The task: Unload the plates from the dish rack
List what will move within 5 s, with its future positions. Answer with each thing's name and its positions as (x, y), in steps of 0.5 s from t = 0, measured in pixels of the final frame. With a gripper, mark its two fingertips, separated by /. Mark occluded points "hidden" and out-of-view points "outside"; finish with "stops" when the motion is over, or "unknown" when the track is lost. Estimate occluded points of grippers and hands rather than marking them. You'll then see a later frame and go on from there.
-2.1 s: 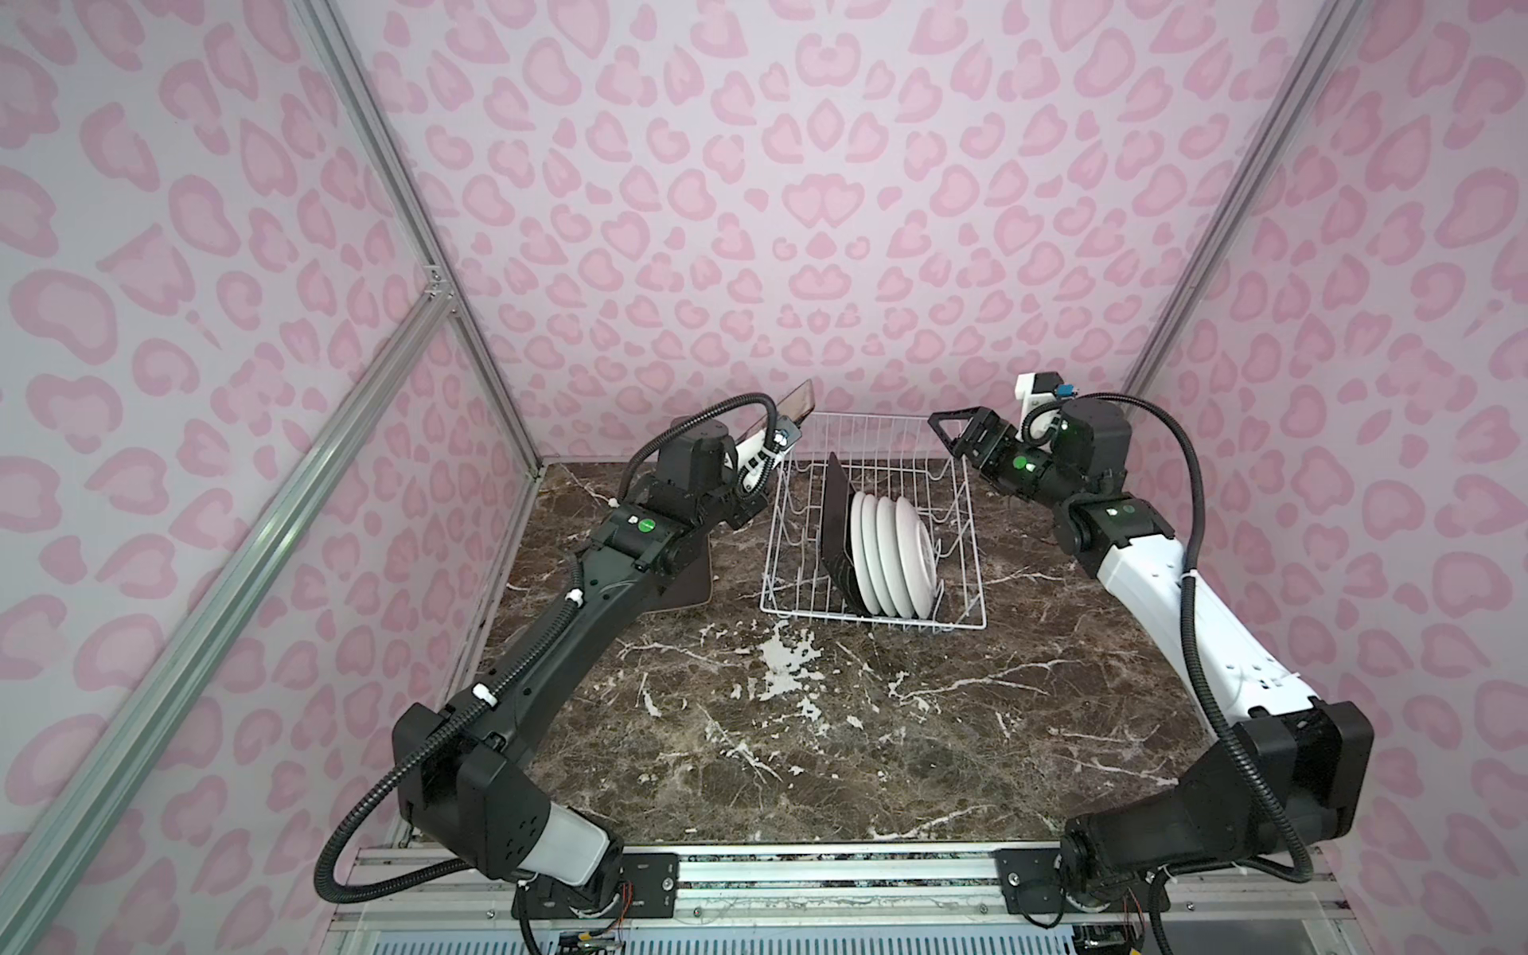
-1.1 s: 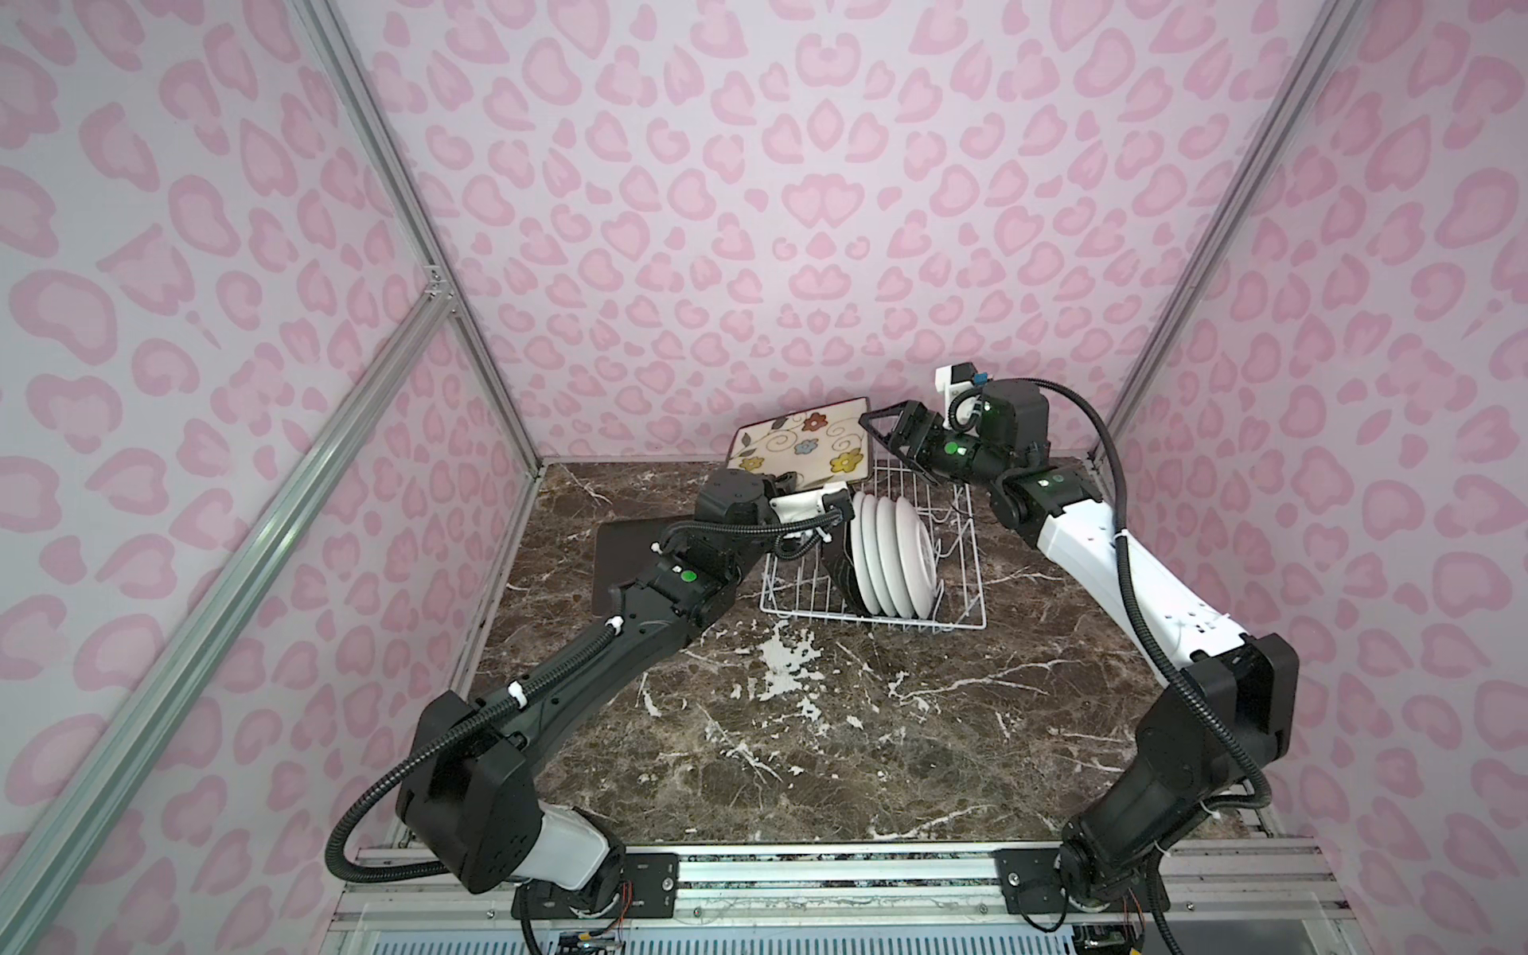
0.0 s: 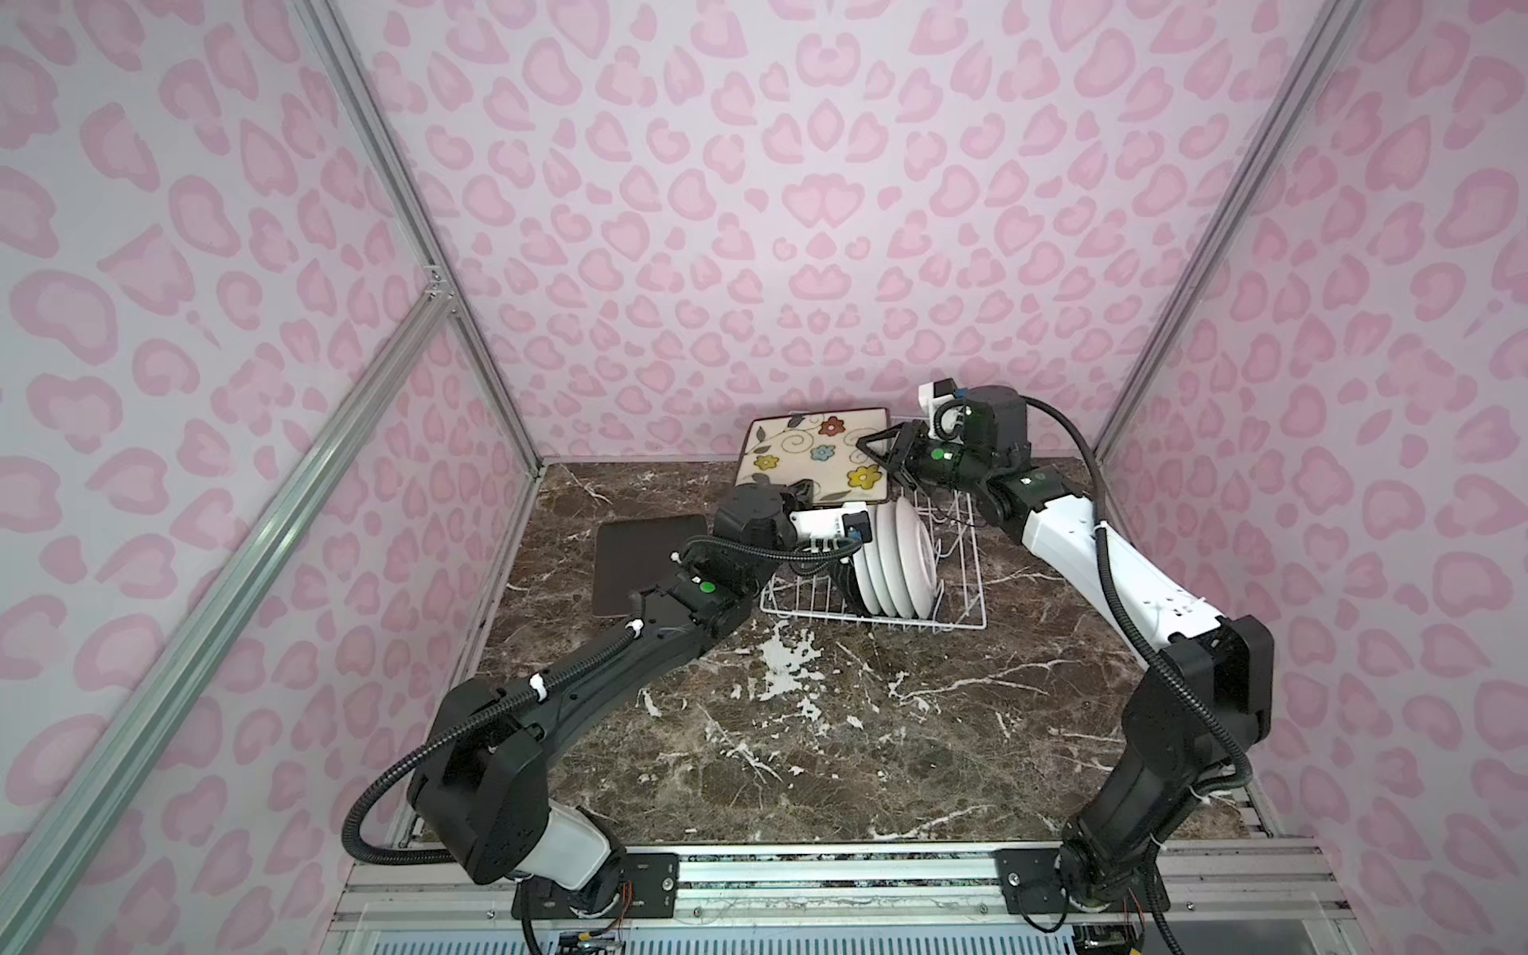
square floral plate: (814, 458) (815, 457) (818, 457) (823, 461) (830, 460) (839, 455) (856, 437) (869, 433) (868, 441) stops
robot's left gripper: (809, 480)/(811, 488) (812, 478)/(813, 487) (815, 482)/(816, 490) (817, 483)/(818, 491) (821, 482)/(822, 492) (818, 451)/(826, 491) (807, 440)/(827, 496) (743, 402)/(799, 457) (689, 381)/(747, 394) (711, 423)/(753, 413) (734, 449)/(771, 434)
robot's right gripper: (857, 443)/(865, 452) (864, 443)/(876, 456) (859, 454)/(871, 466) (862, 460)/(866, 465) (869, 459)/(871, 462) (881, 451)/(883, 455) (898, 437)/(899, 441) (907, 438)/(908, 442) stops

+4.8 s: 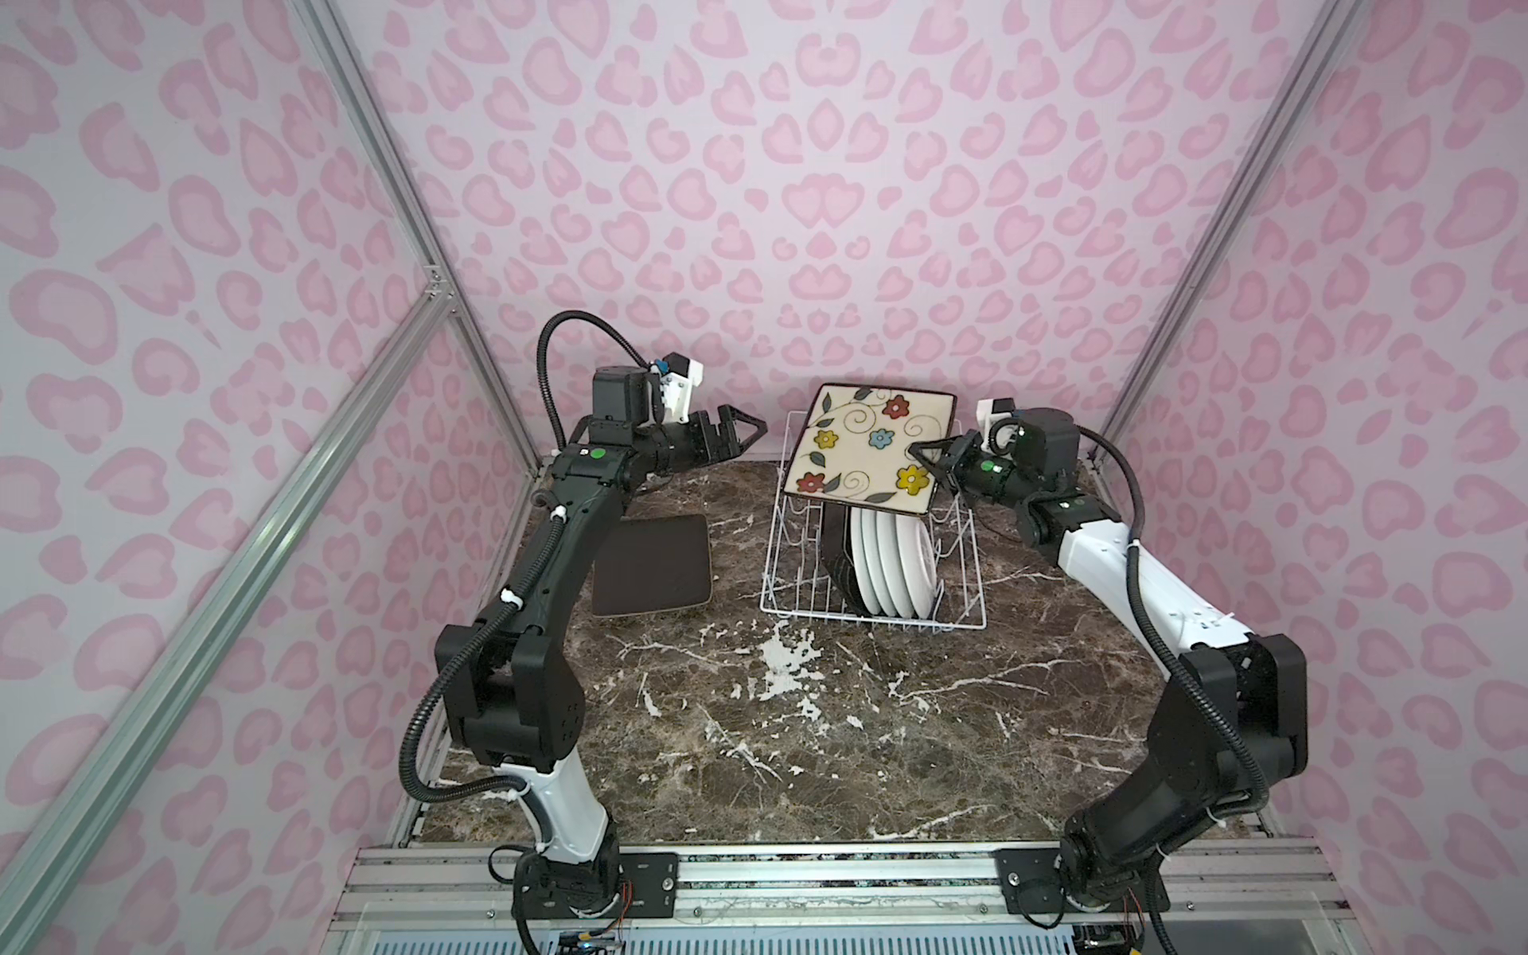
square floral plate: (869, 446) (857, 448) (845, 453) (841, 450) (838, 447) (842, 443) (843, 442) (847, 438) (848, 437) (836, 432) (819, 408)
robot's left gripper: (726, 442)/(764, 428) (752, 460)/(788, 444) (779, 466)/(809, 452) (796, 467)/(817, 457) (799, 470)/(814, 462) (807, 465)/(810, 462) (807, 463)/(810, 460) (809, 453)/(813, 450) (808, 449)/(811, 447) (800, 446)/(803, 443) (779, 427)/(783, 423)
robot's right gripper: (912, 447)/(913, 450) (898, 448)/(900, 451) (888, 453)/(889, 456) (883, 449)/(884, 452) (879, 446)/(881, 449) (881, 445)/(882, 448) (882, 444)/(884, 448) (881, 443)/(885, 452) (879, 440)/(885, 455) (877, 427)/(894, 458) (886, 435)/(917, 457)

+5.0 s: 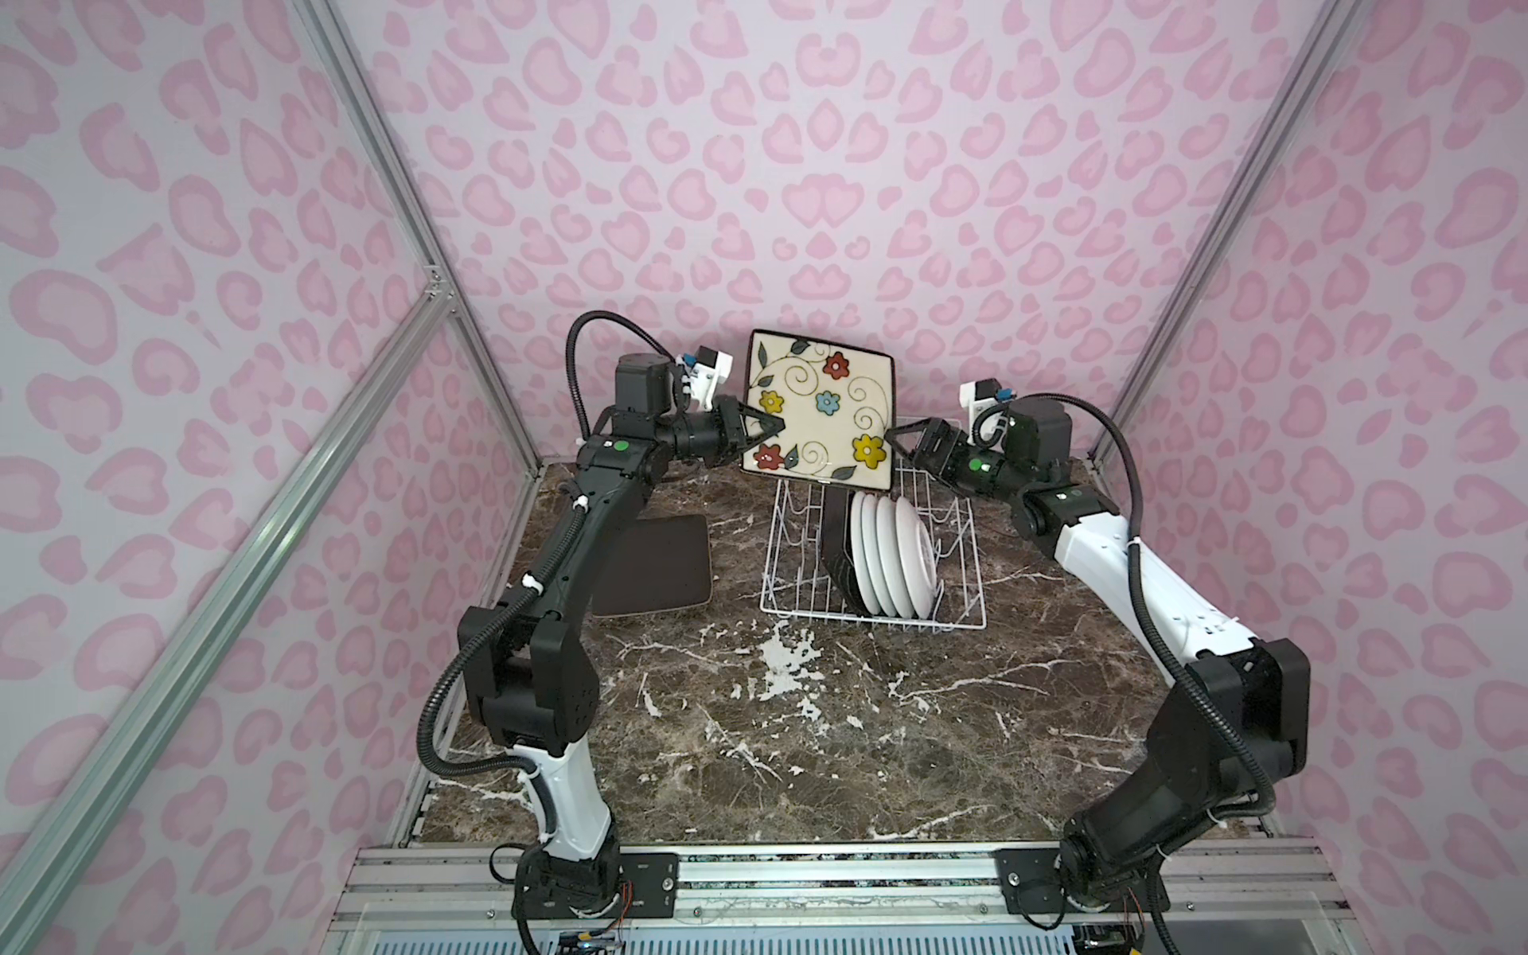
square floral plate: (819, 408) (764, 411) (720, 445) (676, 479) (651, 509) (650, 532) (649, 543) (653, 544) (649, 544) (645, 549) (647, 557)
robot's left gripper: (779, 427)/(783, 423) (724, 430)/(728, 427) (649, 462)/(655, 458) (616, 496)/(622, 492) (615, 519)/(621, 516) (617, 545)/(622, 541) (615, 555)/(619, 551) (622, 554)/(625, 550) (619, 557)/(622, 552) (606, 570)/(612, 563) (606, 583)/(612, 575)
robot's right gripper: (886, 435)/(917, 457) (876, 470)/(930, 464) (859, 483)/(914, 460) (835, 501)/(884, 463) (837, 507)/(885, 469) stops

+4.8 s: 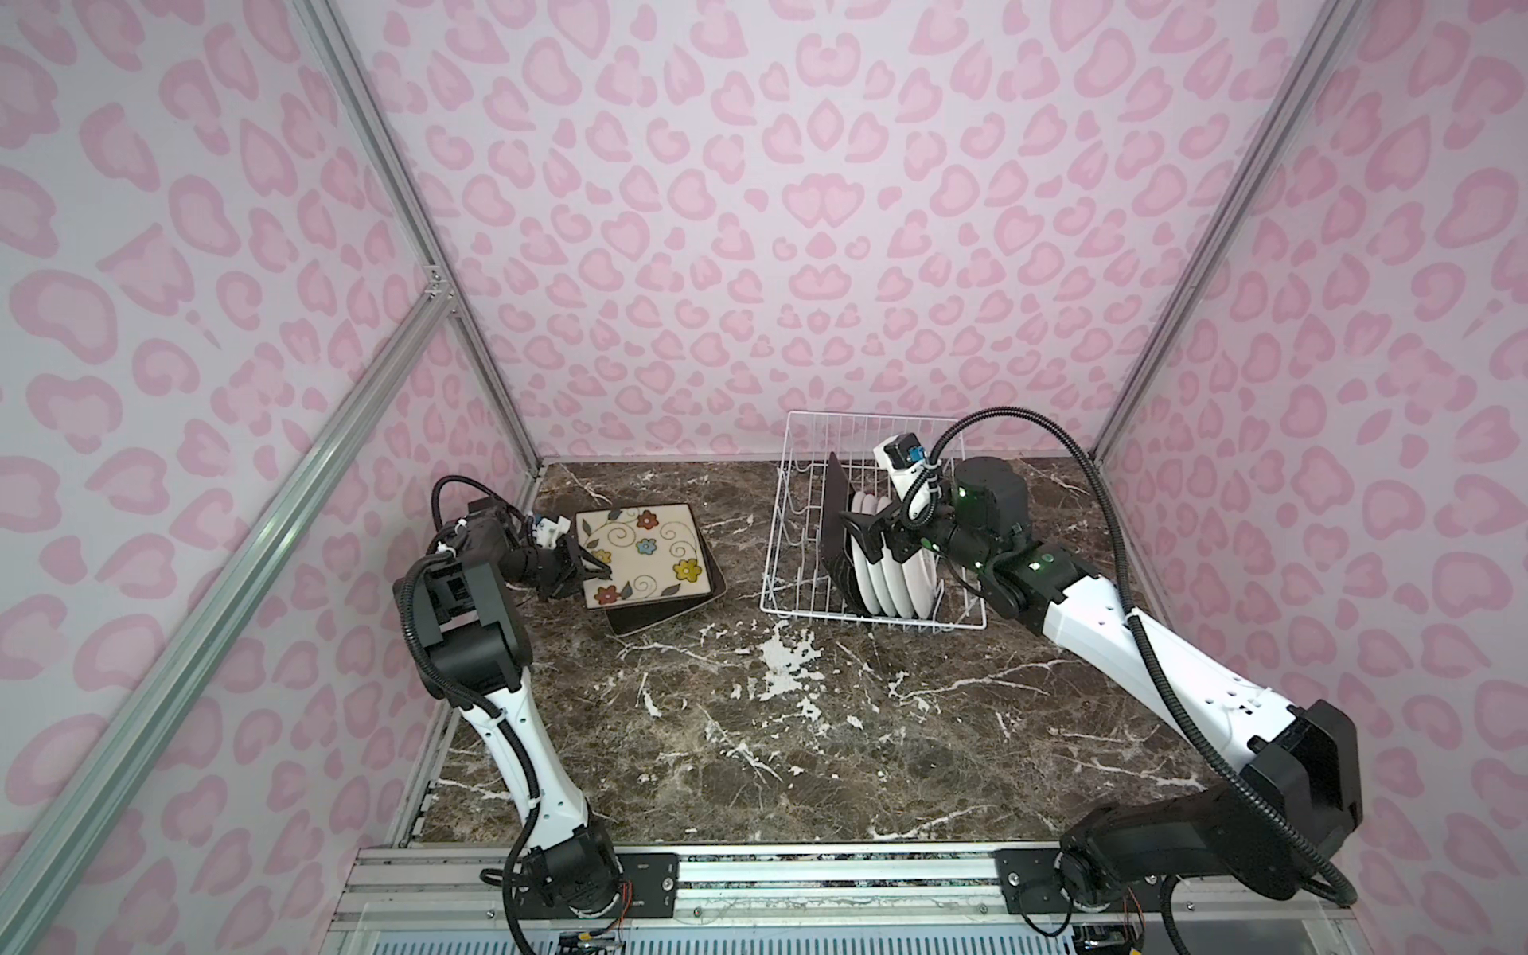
robot's left gripper: (605, 579)/(612, 571) (607, 591)/(614, 582) (603, 597)/(612, 586) (585, 573)/(596, 560) (567, 569)/(568, 568) (579, 556)/(580, 555) (577, 572)/(578, 571) (586, 559)/(587, 559) (600, 535)/(601, 534) (603, 523)/(604, 522) (599, 460)/(607, 454)
robot's right gripper: (840, 515)/(889, 477) (842, 515)/(891, 475) (844, 514)/(894, 474) (842, 514)/(891, 474) (842, 512)/(892, 474) (842, 512)/(891, 474) (844, 510)/(895, 472) (844, 512)/(895, 476) (842, 512)/(893, 475) (842, 511)/(894, 475) (869, 494)/(927, 467)

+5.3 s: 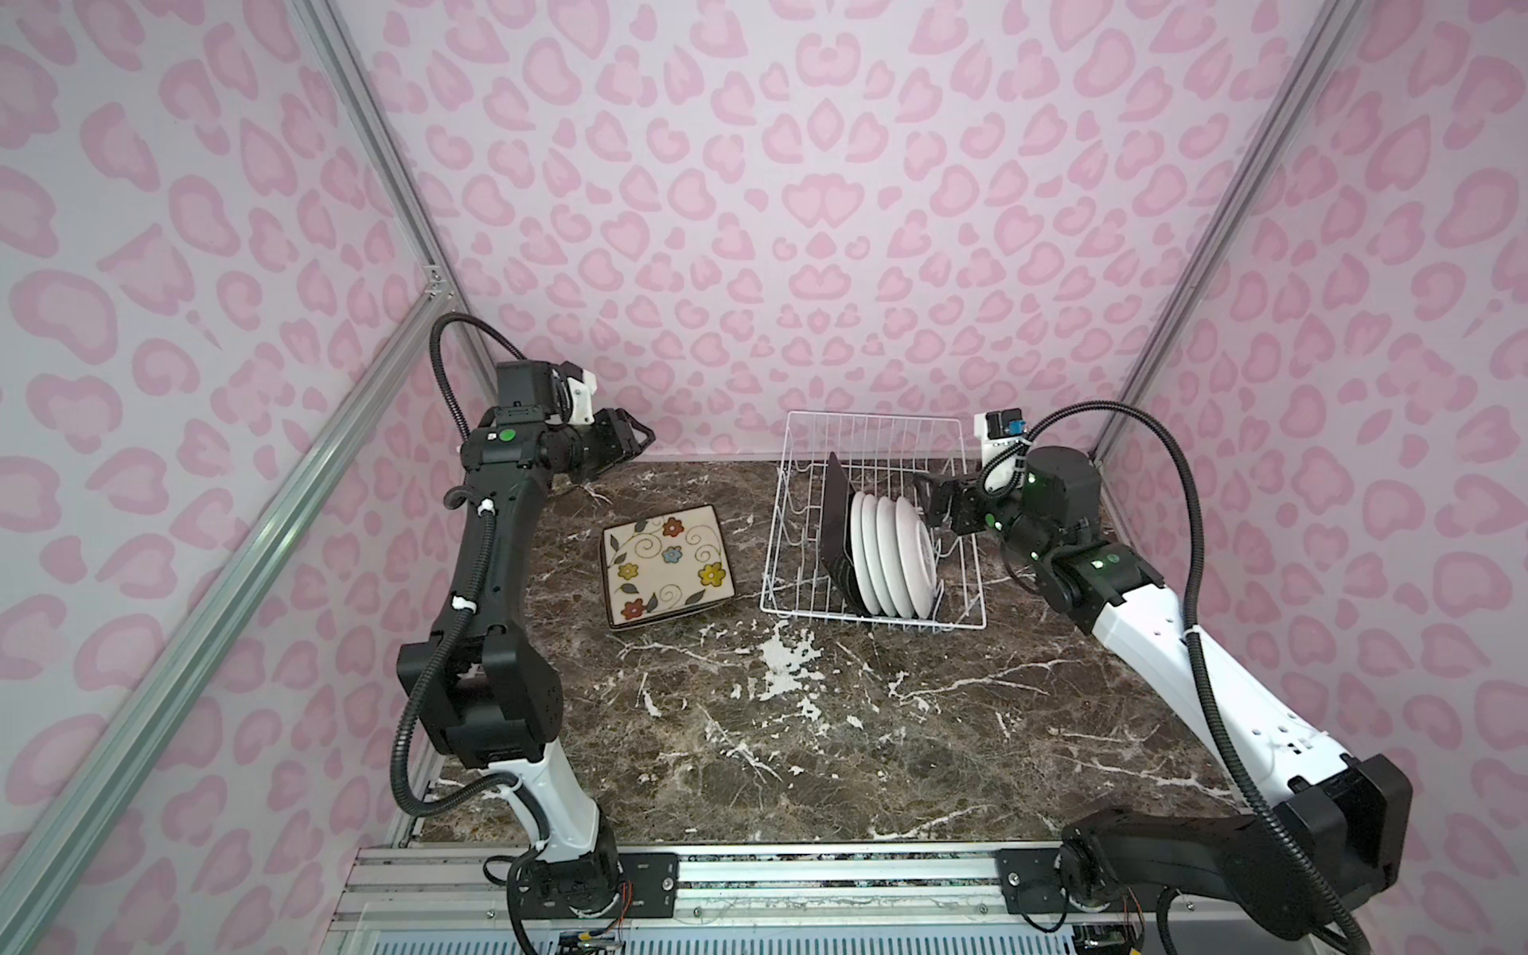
square floral plate: (836, 525) (836, 525) (836, 525) (836, 526) (836, 529) (832, 528) (827, 523) (828, 504) (818, 495) (807, 486) (790, 468)
robot's left gripper: (632, 451)/(657, 435) (733, 469)/(776, 460) (811, 504)/(838, 499) (826, 523)/(845, 519) (843, 524)/(848, 523) (841, 523)/(846, 521) (830, 513)/(836, 511) (827, 491)/(833, 489) (813, 482)/(818, 479) (802, 474)/(808, 472) (785, 457)/(791, 455)
robot's right gripper: (915, 478)/(974, 468) (941, 496)/(997, 493) (941, 503)/(997, 500) (940, 504)/(996, 500) (937, 500)/(993, 497) (936, 496)/(992, 494) (934, 494)/(990, 492) (932, 487)/(987, 485) (930, 487)/(984, 486) stops

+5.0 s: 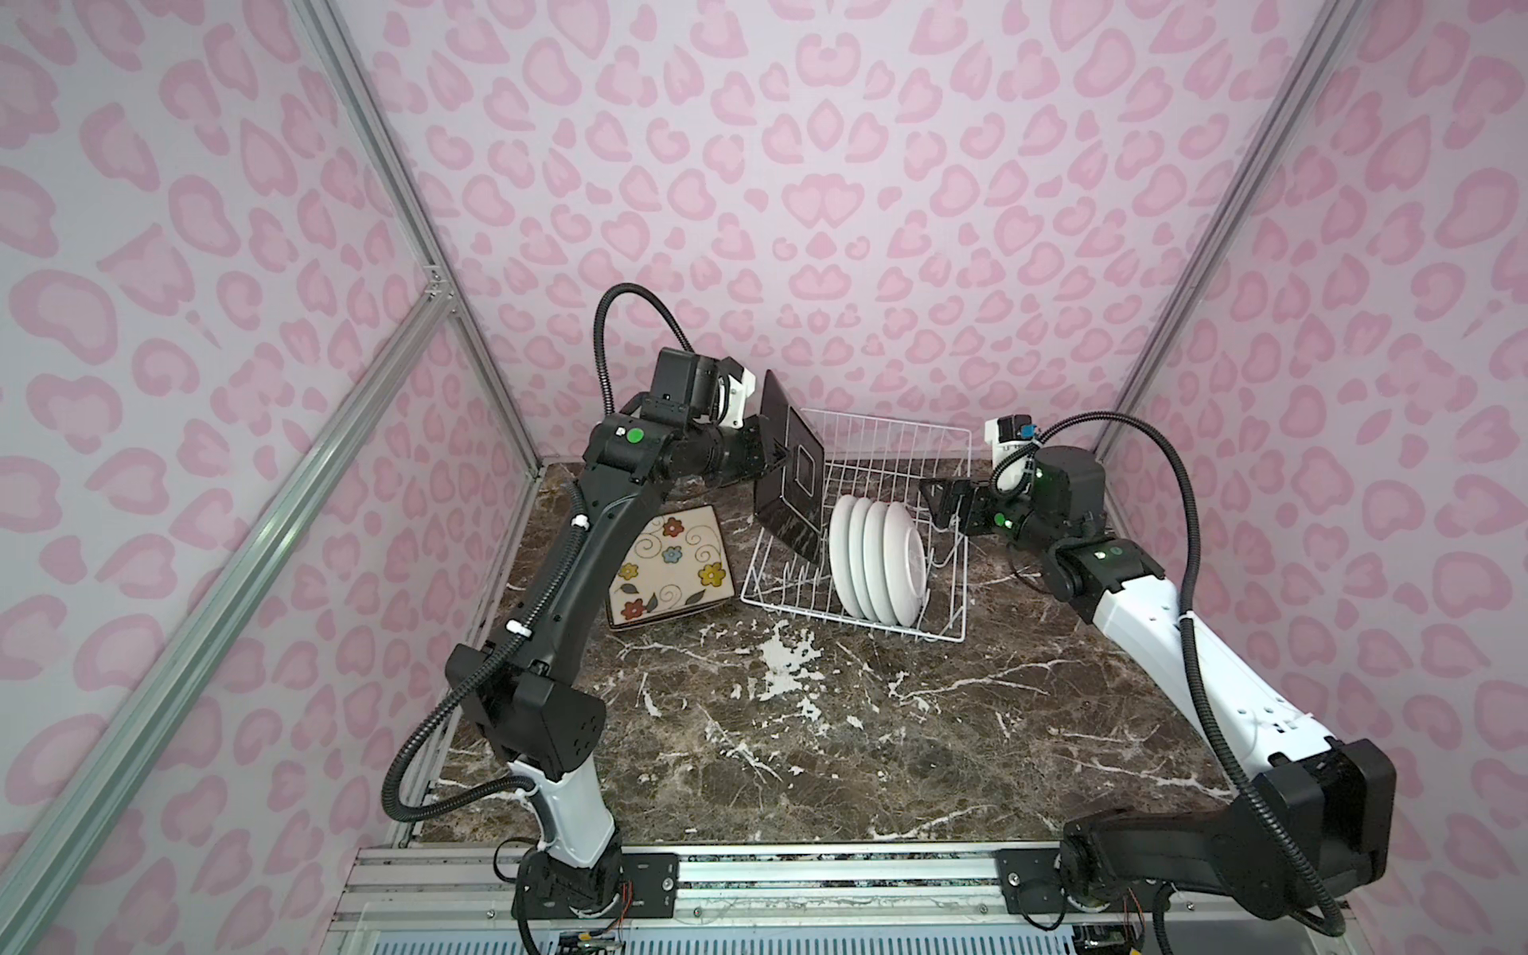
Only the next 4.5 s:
square floral plate: (790, 468) (768, 446) (757, 446) (766, 444) (810, 469) (843, 466) (845, 469) (851, 473) stops
robot's left gripper: (785, 457)/(791, 455) (761, 446)/(768, 447) (750, 459)/(757, 464) (766, 470)/(770, 477) (807, 499)/(810, 507) (839, 500)/(841, 508) (841, 503)/(843, 510) stops
robot's right gripper: (921, 483)/(974, 482) (915, 477)/(965, 478) (903, 439)/(942, 450) (893, 415)/(922, 434) (882, 420)/(907, 442) (871, 443)/(892, 465) (872, 462)/(886, 482) (872, 471)/(883, 493) (896, 459)/(905, 483) (884, 479)/(889, 491)

